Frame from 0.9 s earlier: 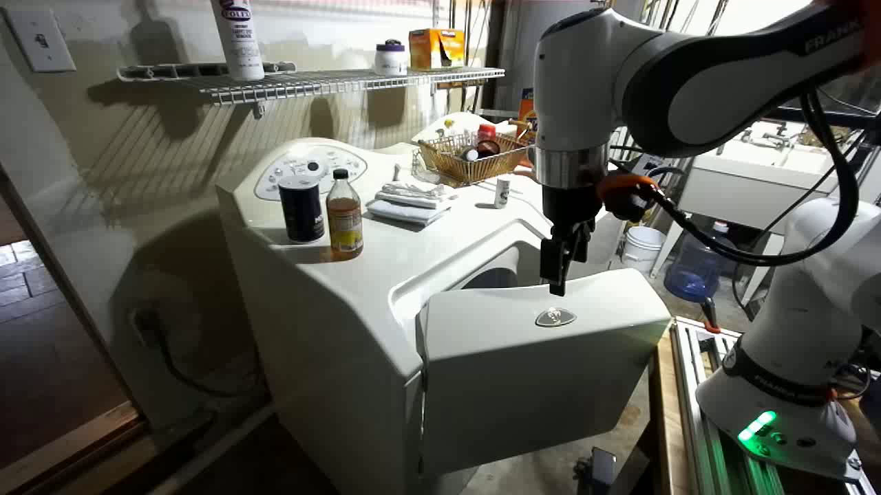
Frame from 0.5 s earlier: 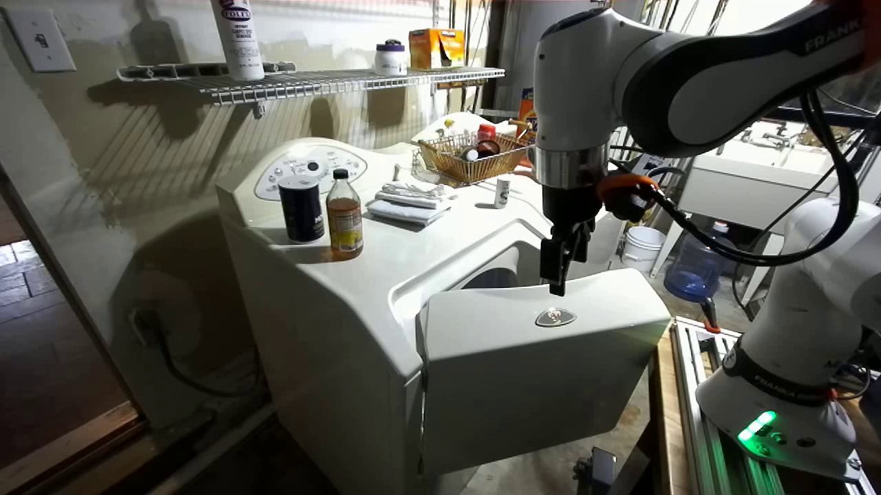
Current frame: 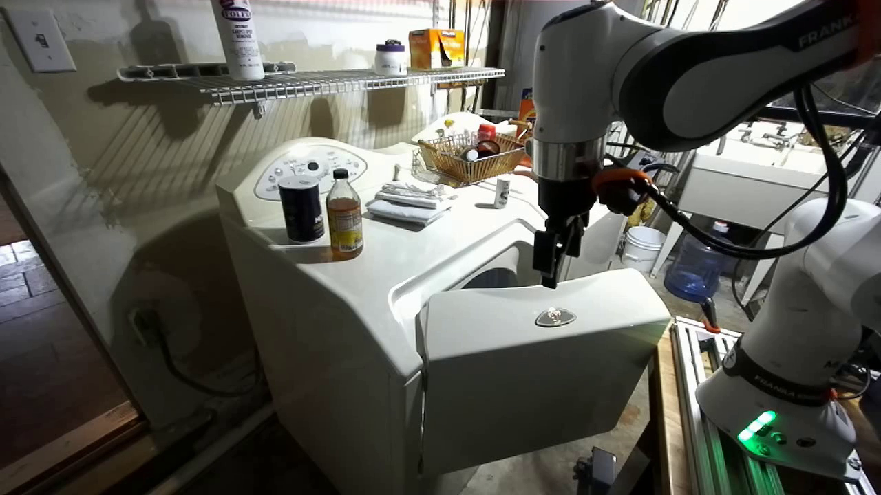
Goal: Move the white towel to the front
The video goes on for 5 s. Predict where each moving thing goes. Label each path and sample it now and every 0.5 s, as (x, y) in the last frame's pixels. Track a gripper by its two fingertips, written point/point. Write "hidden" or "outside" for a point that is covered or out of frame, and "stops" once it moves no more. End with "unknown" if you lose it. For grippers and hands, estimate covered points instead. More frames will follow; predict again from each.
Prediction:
gripper: (571, 255)/(549, 283) (530, 186)/(507, 206) (497, 129)/(474, 148) (471, 132)/(449, 150) (471, 131)/(449, 149) (461, 141)/(441, 159) (450, 161)/(431, 180) (447, 174)/(429, 194) (443, 184)/(426, 204) (438, 187)/(423, 205) (430, 197)/(422, 206)

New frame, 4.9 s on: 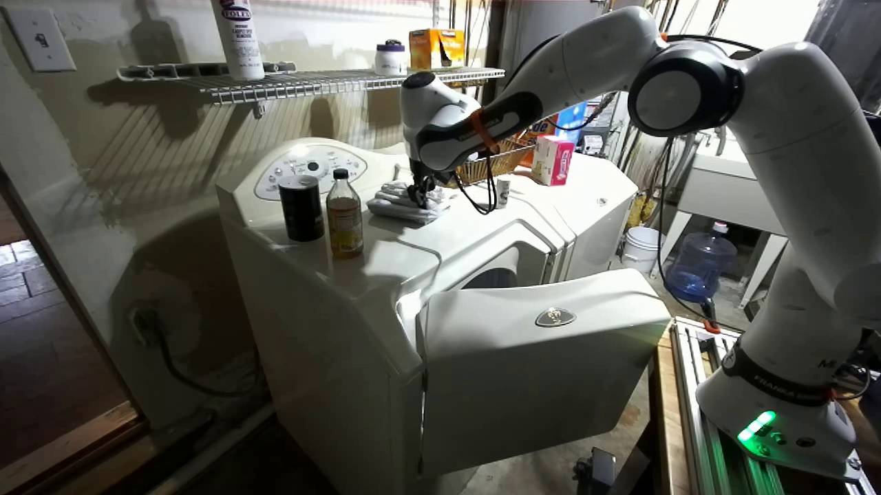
white towel: (414, 197) (404, 194) (388, 191) (370, 181) (375, 170) (410, 169) (444, 193) (454, 213) stops
folded grey-blue towel: (409, 208) (400, 206) (386, 204) (375, 203) stops
gripper: (432, 194)/(423, 206) (420, 200)/(417, 203) (397, 198)/(394, 200) (380, 188)/(377, 190) (388, 155)/(384, 157) (426, 155)/(422, 158) (461, 179)/(457, 182) (466, 210)/(463, 213) (453, 219)/(449, 223) (454, 197)/(437, 212) (470, 165)/(442, 175)

